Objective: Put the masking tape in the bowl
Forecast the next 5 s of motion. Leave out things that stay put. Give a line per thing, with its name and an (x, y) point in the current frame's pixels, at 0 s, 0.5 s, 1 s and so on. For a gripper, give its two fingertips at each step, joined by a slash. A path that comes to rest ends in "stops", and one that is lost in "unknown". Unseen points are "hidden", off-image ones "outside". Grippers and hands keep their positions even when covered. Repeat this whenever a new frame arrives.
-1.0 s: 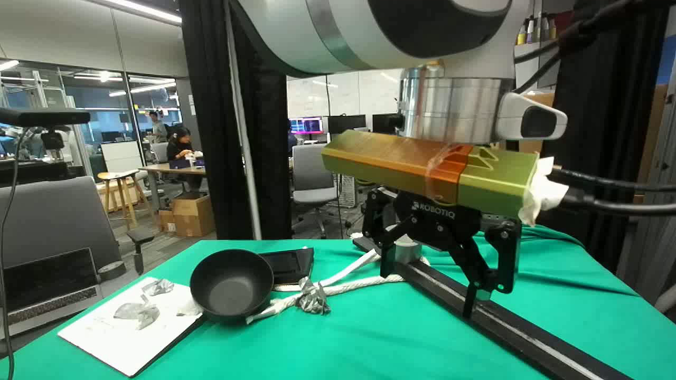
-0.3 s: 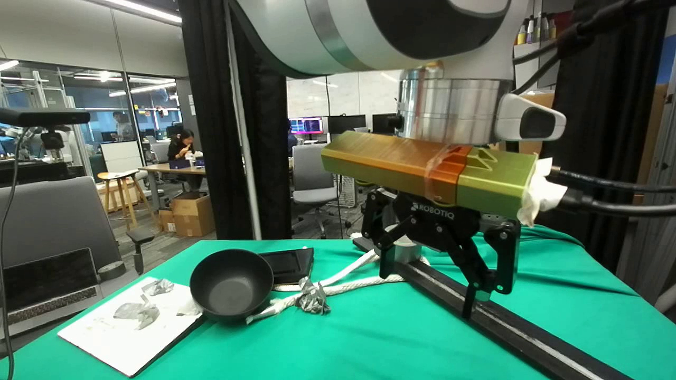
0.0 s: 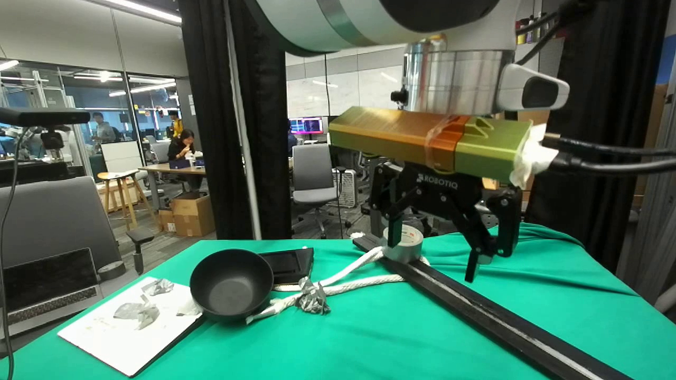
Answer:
gripper: (470, 280)/(397, 250) (455, 216)/(398, 196) (432, 203)/(390, 188) (419, 192)/(388, 177) (393, 195)/(374, 178) (409, 215)/(390, 196) (414, 236)/(395, 217) (412, 244)/(393, 225) (416, 256)/(396, 236) (421, 260)/(402, 242) (415, 259)/(408, 252)

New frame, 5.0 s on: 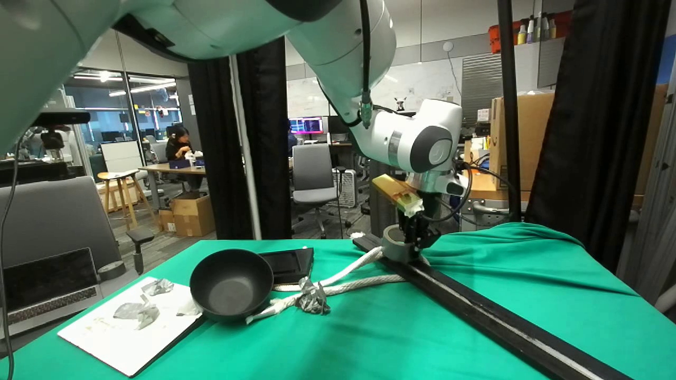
gray roll of tape: (401, 244) (400, 229) (399, 215) (384, 211) (340, 228) (283, 248) (236, 254) (213, 255) (214, 270) (217, 285) (220, 297)
black bowl: (231, 285) (231, 285) (231, 285) (231, 285) (231, 285) (231, 285) (231, 285) (231, 285) (227, 288) (222, 290) (219, 292)
gripper: (415, 259)/(408, 252) (415, 255)/(412, 252) (422, 224)/(419, 221) (401, 219)/(397, 216) (357, 240)/(353, 237) (301, 260)/(296, 257) (251, 264)/(248, 261) (226, 265)/(223, 263) (220, 266)/(217, 263) (225, 270)/(218, 263) (227, 270)/(217, 258)

